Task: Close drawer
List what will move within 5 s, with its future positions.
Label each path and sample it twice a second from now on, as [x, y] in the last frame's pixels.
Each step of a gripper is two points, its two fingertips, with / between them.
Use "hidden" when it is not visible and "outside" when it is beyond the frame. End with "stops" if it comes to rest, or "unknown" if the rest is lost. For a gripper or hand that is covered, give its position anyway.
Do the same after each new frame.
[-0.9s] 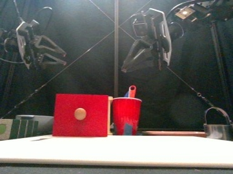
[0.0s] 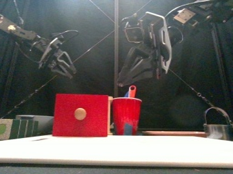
red drawer with wooden knob: [81, 115] [81, 115] [81, 115] [80, 115] [80, 115] [81, 116] [80, 116] [79, 116] [78, 116] [75, 116] [73, 116]
wooden drawer box: [86, 116] [86, 116] [86, 115] [85, 115] [84, 115] [83, 115] [81, 115] [80, 115] [78, 116] [76, 116] [75, 116]
left gripper: [75, 72]/[71, 78] [89, 88]/[85, 91] [93, 100]/[88, 101] [92, 104]/[87, 105] [91, 107]/[87, 108] [91, 108]/[86, 109] [89, 108]/[85, 109] [88, 109]/[83, 110] [86, 109]/[81, 110] stops
right gripper: [118, 84]/[121, 86] [106, 101]/[109, 103] [97, 107]/[100, 109] [88, 111]/[90, 113] [83, 116]/[85, 118] [82, 120]/[84, 121] [79, 120]/[82, 122] [79, 120]/[82, 121] [79, 119]/[81, 121] stops

